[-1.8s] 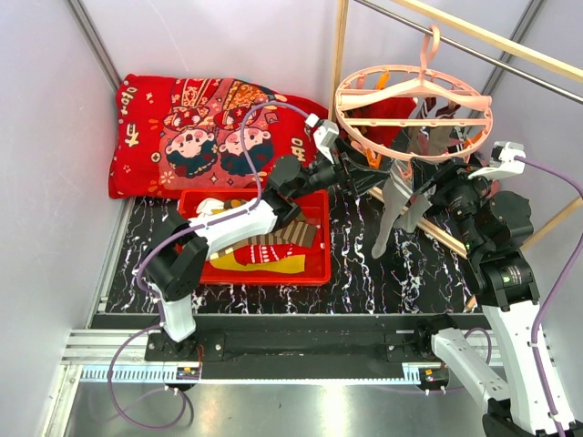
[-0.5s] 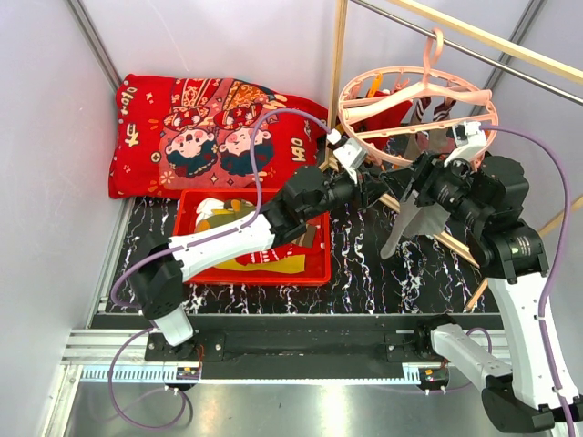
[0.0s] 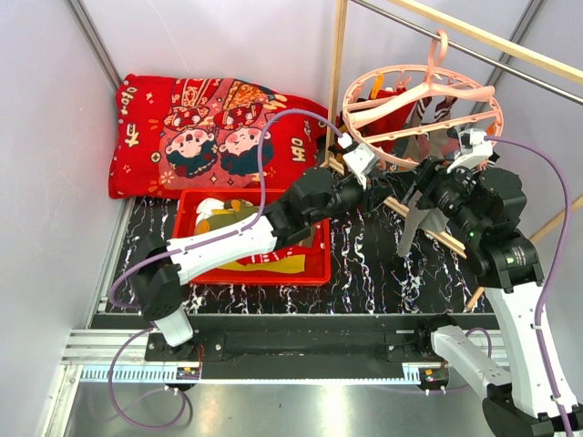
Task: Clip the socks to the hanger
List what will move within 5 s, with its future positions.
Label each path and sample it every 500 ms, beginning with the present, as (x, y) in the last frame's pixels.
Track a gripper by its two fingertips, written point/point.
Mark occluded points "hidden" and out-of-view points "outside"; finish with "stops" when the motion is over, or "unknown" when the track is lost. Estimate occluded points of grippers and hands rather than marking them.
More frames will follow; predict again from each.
olive sock with orange toe: (245, 221) (245, 221) (245, 221) (245, 221) (245, 221) (245, 221) (245, 221) (246, 220) (252, 213) (257, 221) (261, 226)
olive sock with orange toe: (250, 229) (250, 229) (250, 229) (250, 229) (250, 229) (250, 229) (250, 229) (250, 227) (254, 222) (258, 229) (261, 234)
robot's left gripper: (394, 185)/(396, 187) (401, 186)/(403, 188) (401, 188)/(404, 190) (382, 198)/(395, 212) (309, 201)/(323, 218) (285, 213)/(294, 226) (284, 208)/(290, 217) (287, 215)/(287, 216) (282, 197)/(282, 197) (285, 222)/(285, 222) (288, 230)/(293, 232)
robot's right gripper: (389, 174)/(409, 174) (390, 168)/(408, 169) (401, 167)/(407, 168) stops

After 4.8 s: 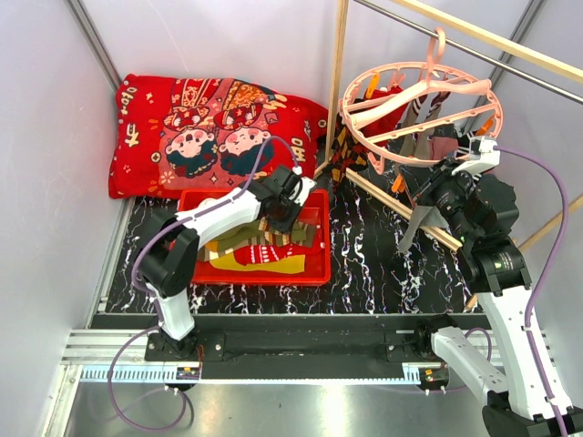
olive sock with orange toe: (261, 226) (261, 225) (261, 225) (261, 225) (261, 225) (271, 218) (289, 207) (310, 197) (340, 217) (355, 233) (357, 225)
robot's left gripper: (288, 231)/(289, 232) (288, 227)/(295, 231) (292, 223)/(300, 227) (293, 220)/(300, 223) (289, 231)/(293, 232) (284, 212)/(284, 212) (275, 158)/(275, 158) (310, 150)/(310, 150) (353, 179)/(353, 179) (377, 208)/(377, 208) (383, 196)/(383, 196)

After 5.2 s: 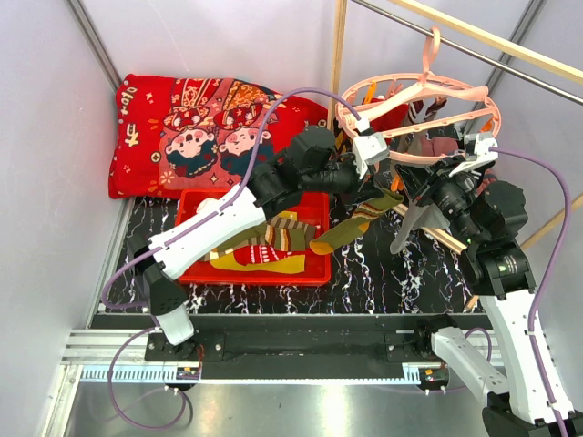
olive sock with orange toe: (357, 223) (361, 223) (361, 220) (366, 219) (362, 214) (367, 205) (372, 197) (375, 202) (379, 202) (378, 198) (385, 204)
robot's left gripper: (384, 193)/(384, 193) (385, 189)/(385, 189) (384, 183)/(384, 183) (386, 181)/(386, 181) (388, 175)/(388, 175) (388, 171)/(389, 175) (361, 165)/(372, 183) (337, 157)/(353, 174) (354, 155)/(364, 171) (367, 155)/(371, 165) (369, 161)/(370, 165)
robot's right gripper: (400, 165)/(401, 165) (397, 164)/(398, 164) (395, 165)/(396, 165) (395, 164)/(396, 164) (395, 165)/(397, 164) (391, 168)/(411, 161) (408, 164)/(433, 164) (408, 165)/(435, 165) (410, 168)/(437, 168) (410, 173)/(437, 171) (401, 177)/(427, 169)

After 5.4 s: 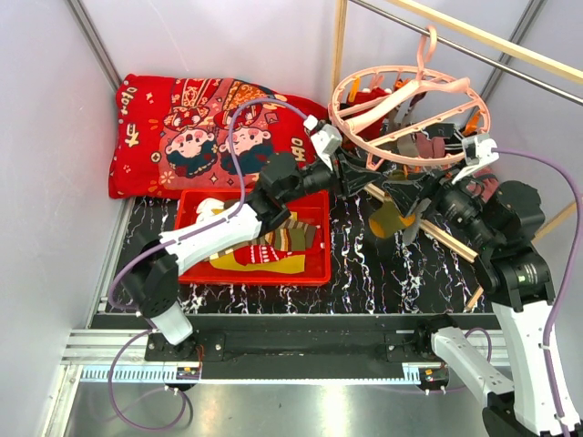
pink round clip hanger: (410, 110) (408, 107) (408, 104) (404, 102) (401, 101) (405, 101) (415, 101) stops
olive sock with orange toe: (391, 208) (398, 215) (404, 218) (407, 219) (407, 215) (410, 212) (415, 210) (412, 212) stops
robot's left gripper: (376, 166)/(379, 171) (383, 171)/(387, 176) (385, 172)/(390, 177) (390, 174)/(395, 180) (391, 176)/(397, 181) (391, 175)/(397, 181) (382, 190)/(395, 208) (360, 177)/(377, 195) (320, 188)/(339, 203) (288, 226)/(299, 238) (291, 231)/(298, 241)
robot's right gripper: (385, 182)/(407, 175) (388, 170)/(407, 173) (385, 164)/(403, 171) (387, 164)/(404, 172) (389, 165)/(402, 171) (391, 166)/(398, 169) (391, 161)/(397, 164) stops

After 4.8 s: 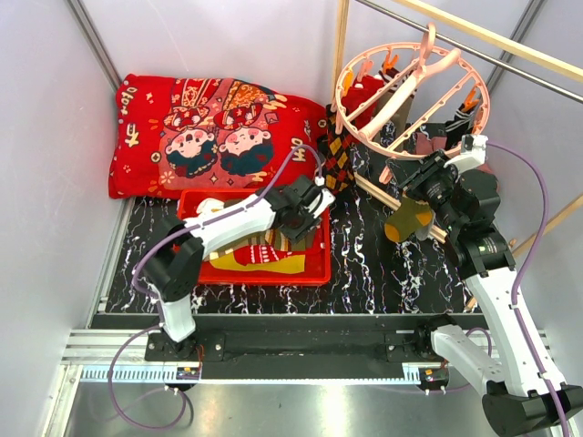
olive sock with orange toe: (261, 234) (261, 234) (259, 233) (267, 224) (311, 176) (375, 194) (369, 224) (361, 219) (367, 212) stops
robot's left gripper: (288, 229)/(296, 239) (291, 239)/(295, 244) (294, 230)/(294, 230) (294, 205)/(294, 205) (312, 144)/(312, 144) (381, 167)/(381, 167) (374, 210)/(374, 210) (367, 193)/(367, 193) (374, 182)/(374, 182) stops

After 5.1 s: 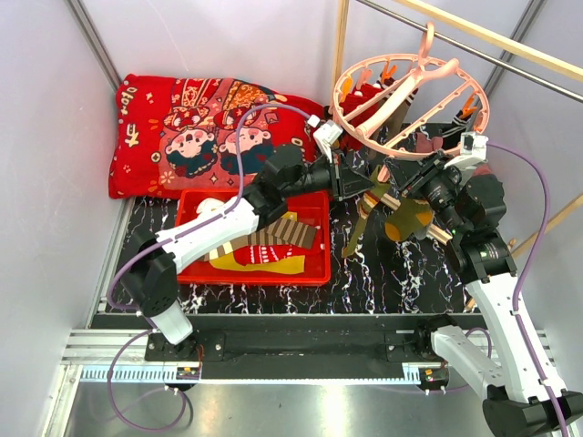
olive sock with orange toe: (409, 212) (407, 212) (409, 212) (408, 212) (408, 212) (409, 212) (412, 210) (412, 203) (410, 201) stops
olive sock with orange toe: (366, 210) (366, 209) (367, 215) (367, 213) (368, 211) (368, 210) (368, 210) (391, 204) (385, 202) (378, 206) (378, 205)
robot's left gripper: (373, 183)/(373, 183) (375, 180)/(375, 180) (376, 184)/(376, 184) (376, 182)/(376, 182) (380, 180)/(380, 180) (379, 180)/(379, 180) (379, 180)/(379, 180) (350, 165)/(369, 176) (247, 160)/(280, 171) (194, 199)/(229, 205) (193, 202)/(229, 208)
robot's right gripper: (389, 160)/(393, 161) (389, 160)/(393, 161) (389, 160)/(393, 161) (389, 160)/(393, 161) (390, 160)/(394, 161) (391, 160)/(395, 161) (385, 158)/(400, 161) (406, 170)/(432, 166) (459, 194)/(499, 197) (472, 226)/(512, 236) (468, 230)/(507, 242)

